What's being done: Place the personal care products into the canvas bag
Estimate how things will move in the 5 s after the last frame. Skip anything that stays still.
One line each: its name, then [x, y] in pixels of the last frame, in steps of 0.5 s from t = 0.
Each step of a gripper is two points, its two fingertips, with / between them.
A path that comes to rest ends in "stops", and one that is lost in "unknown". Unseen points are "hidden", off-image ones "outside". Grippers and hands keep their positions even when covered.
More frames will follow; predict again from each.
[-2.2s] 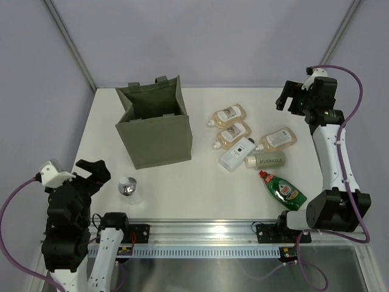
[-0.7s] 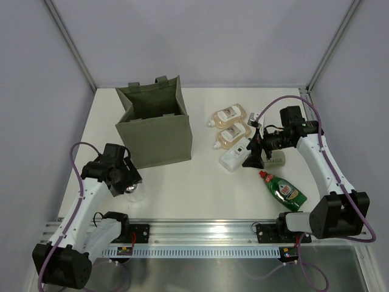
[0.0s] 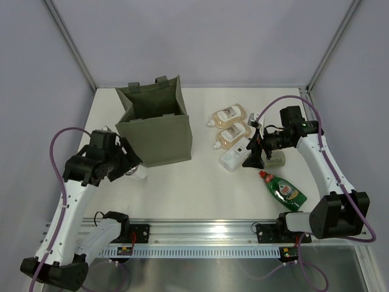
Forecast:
clear bottle with silver cap: [136, 171] [153, 119] [157, 85] [159, 97] [165, 107] hidden hidden hidden hidden hidden hidden
white rectangular bottle: [237, 154] [237, 154] [237, 154] [237, 154] [237, 154] [237, 154] [237, 154] [237, 154] [234, 154] [225, 151] [203, 99]
robot's left gripper: [125, 172]/[140, 162] [142, 125]/[153, 114] [144, 83]/[156, 71] [148, 102]/[161, 94] [156, 109]/[173, 102] [153, 98]/[172, 94] [114, 107]/[139, 105] [102, 148]/[125, 142] [105, 152]/[127, 145] [106, 155]/[128, 147] [105, 156]/[127, 148]
robot's right gripper: [243, 165]/[246, 148] [242, 164]/[246, 148] [242, 163]/[246, 146] [240, 158]/[245, 143] [238, 156]/[244, 144] [241, 159]/[243, 144] [245, 166]/[235, 148] [237, 165]/[226, 150] [235, 165]/[227, 152] [217, 158]/[218, 144] [198, 102]/[206, 90]

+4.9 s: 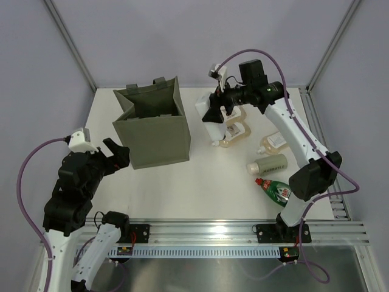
white rectangular bottle: [210, 117] [179, 72] [153, 97] [153, 121] [152, 123] hidden [162, 129] stops
pale green Murrayle bottle: [267, 165] [266, 162] [266, 162] hidden [266, 162] [266, 162] [266, 162] [266, 162] [265, 161] [261, 159] [245, 123]
olive canvas bag: [153, 123] [153, 123] [155, 125] [159, 128] [163, 128] [162, 126] stops
robot's left gripper: [105, 156]/[127, 148] [105, 157]/[127, 149] [105, 160]/[127, 152] [107, 162]/[129, 154] [109, 165]/[131, 156] [114, 161]/[135, 153] [127, 163]/[146, 157] [138, 162]/[156, 160] [141, 161]/[158, 161] [152, 140]/[164, 142] [152, 136]/[164, 138]
robot's right gripper: [203, 120]/[209, 107] [166, 69]/[177, 56] [149, 100]/[158, 87] [154, 134]/[157, 119] [154, 135]/[159, 119] [155, 122]/[160, 106] [225, 132]/[229, 113] [269, 168]/[266, 150] [272, 170]/[269, 155] [265, 170]/[264, 157] [242, 138]/[247, 129]

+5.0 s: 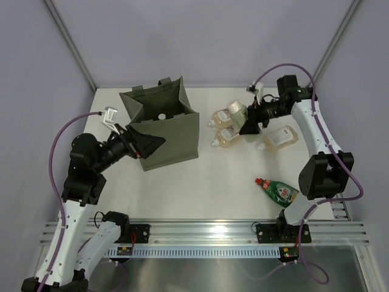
pale green Murrayle bottle: [244, 120] [180, 78] [153, 94] [142, 117] hidden [144, 128] [148, 134] stops
robot's left gripper: [152, 136]/[164, 138] [145, 141]/[160, 143] [133, 152]/[150, 153] [128, 159]/[146, 160] [128, 162]/[147, 162] [142, 150]/[159, 153] [197, 139]/[213, 150] [225, 132]/[239, 145] [220, 127]/[235, 138] [221, 126]/[237, 135] [218, 131]/[234, 140]
robot's right gripper: [239, 133]/[244, 124] [170, 82]/[181, 74] [146, 106]/[160, 101] [138, 132]/[150, 124] [137, 140]/[145, 127] [152, 117]/[157, 102] [236, 107]/[245, 95] [263, 130]/[274, 128] [262, 135]/[271, 133] stops

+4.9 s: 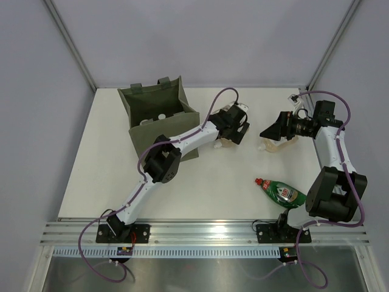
amber bottle with white cap: [232, 135] [229, 136] [228, 136] [231, 137] [232, 137] [230, 138] [227, 145] [218, 174] [218, 178] stops
robot's left gripper: [219, 130]/[235, 139] [215, 132]/[231, 141] [216, 132]/[233, 141] [221, 127]/[238, 136] [222, 129]/[239, 137] [220, 136]/[236, 143] [221, 135]/[237, 142] [230, 126]/[241, 131] [220, 141]/[235, 154] [219, 164]/[231, 179] [214, 170]/[226, 186]
robot's right gripper: [261, 134]/[269, 132] [260, 135]/[268, 134] [260, 135]/[268, 134] [260, 135]/[268, 134] [260, 135]/[268, 133] [260, 134]/[268, 133] [260, 135]/[269, 134] [257, 142]/[265, 136] [250, 164]/[250, 145] [256, 168]/[259, 153] [255, 167]/[259, 153]

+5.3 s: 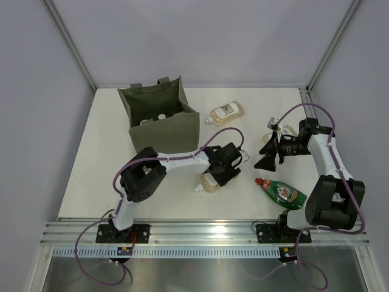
amber bottle with white cap: [217, 178] [211, 176] [216, 161] [193, 107] [171, 96] [163, 114] [165, 120] stops
robot's left gripper: [216, 173]/[223, 182] [210, 168]/[220, 181] [214, 161]/[226, 174] [200, 92]/[216, 104] [153, 83]/[170, 91] [145, 109]/[165, 117] [137, 95]/[159, 103] [124, 114]/[148, 121] [126, 135]/[147, 140] [126, 132]/[147, 137] [124, 130]/[145, 135]
robot's right gripper: [254, 166]/[259, 153] [253, 165]/[258, 153] [253, 162]/[258, 150] [253, 159]/[259, 147] [253, 159]/[258, 147] [249, 157]/[257, 146] [265, 130]/[283, 137] [273, 125]/[288, 138] [269, 132]/[283, 144] [273, 133]/[283, 146] [272, 130]/[280, 144]

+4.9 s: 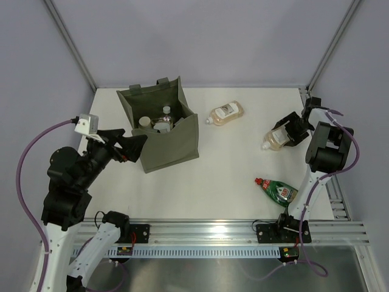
amber bottle with white cap: [165, 120] [165, 120] [165, 120] [165, 121] [165, 122] hidden [171, 121] [174, 120] stops
amber bottle with white cap: [278, 137] [264, 127] [233, 95] [186, 81] [158, 110] [164, 124] [169, 129] stops
robot's left gripper: [125, 129]/[146, 134] [123, 130]/[144, 135] [121, 128]/[143, 134] [119, 128]/[141, 134] [115, 132]/[137, 137] [114, 135]/[137, 141] [116, 139]/[138, 144] [122, 144]/[143, 150] stops
robot's right gripper: [273, 131]/[282, 145] [263, 120]/[267, 134] [225, 94]/[230, 97] [165, 82]/[170, 72] [157, 120]/[164, 105] [156, 125]/[160, 104] [180, 100]/[188, 82] [249, 175]/[256, 159] [273, 199]/[282, 182] [278, 204]/[287, 188] [279, 197]/[283, 190]

